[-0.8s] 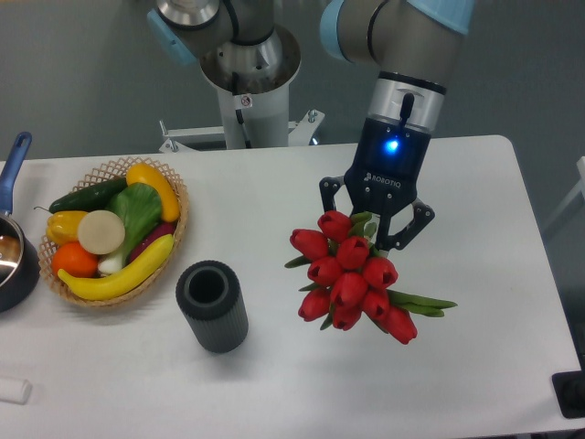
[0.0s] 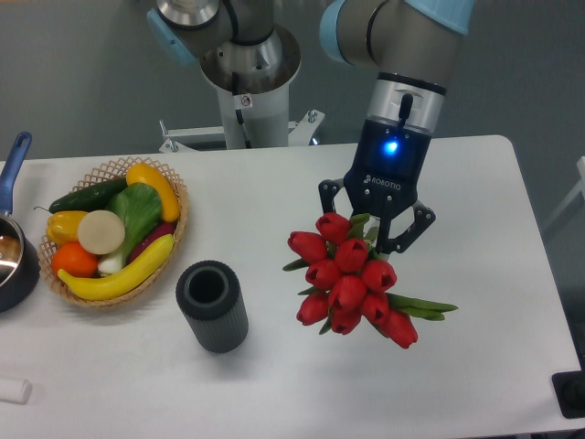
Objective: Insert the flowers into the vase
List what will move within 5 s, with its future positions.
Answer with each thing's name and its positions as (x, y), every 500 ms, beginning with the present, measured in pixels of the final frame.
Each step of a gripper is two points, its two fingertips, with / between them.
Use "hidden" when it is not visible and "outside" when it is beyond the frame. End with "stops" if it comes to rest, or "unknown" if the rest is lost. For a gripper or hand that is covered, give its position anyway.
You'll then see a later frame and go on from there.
red tulip bouquet: (354, 279) (283, 255) (213, 231) (143, 207) (147, 206) (154, 211) (165, 225) (176, 246) (198, 269) (202, 279) (202, 286)
gripper: (369, 277)/(342, 268) (329, 311)/(303, 301) (231, 302)/(207, 283) (159, 243)/(142, 217) (160, 244)/(145, 219) (165, 247)/(149, 221) (173, 257)/(158, 231) (178, 274)/(164, 249) (199, 292)/(184, 268) (208, 297)/(192, 275) (205, 300)/(191, 278)

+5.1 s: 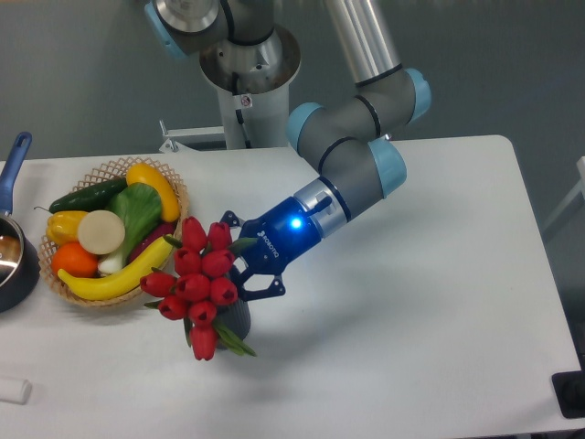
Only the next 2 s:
gripper: (207, 302)/(192, 281) (209, 305)/(194, 282) (224, 308)/(191, 261) (254, 306)/(215, 264) (351, 249)/(304, 228)

